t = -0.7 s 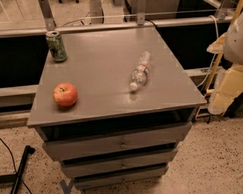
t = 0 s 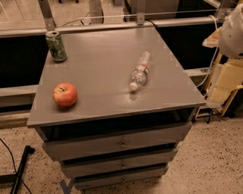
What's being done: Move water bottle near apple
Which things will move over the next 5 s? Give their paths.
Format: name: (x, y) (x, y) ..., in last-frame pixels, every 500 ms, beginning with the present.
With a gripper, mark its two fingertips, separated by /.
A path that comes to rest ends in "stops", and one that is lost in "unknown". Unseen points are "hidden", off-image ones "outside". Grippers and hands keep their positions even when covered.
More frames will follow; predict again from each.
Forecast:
clear plastic water bottle: (142, 70) (142, 70) (142, 70) (142, 70) (142, 70) (142, 70) (142, 70) (142, 70) (142, 71) (139, 72) (130, 76)
robot gripper with yellow fingers: (203, 44)/(211, 106) (182, 36)/(196, 88) (162, 28)/(182, 70) (147, 22)/(172, 59) (143, 23)/(169, 59) (135, 32)/(169, 63) (127, 47)/(167, 68) (128, 64)/(162, 75) (132, 72)/(154, 78) (130, 75)/(147, 80) (119, 79)/(138, 83)

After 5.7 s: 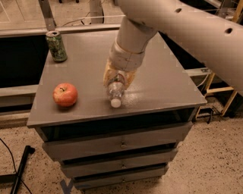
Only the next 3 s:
clear plastic water bottle: (118, 81) (102, 84) (86, 86) (90, 84) (98, 81) (96, 91) (87, 85)
robot gripper with yellow fingers: (105, 85)/(126, 88) (89, 88)/(110, 90) (73, 90)/(95, 92) (77, 88)/(99, 91) (84, 83)/(106, 88) (73, 79)/(114, 89) (62, 72)/(122, 87)

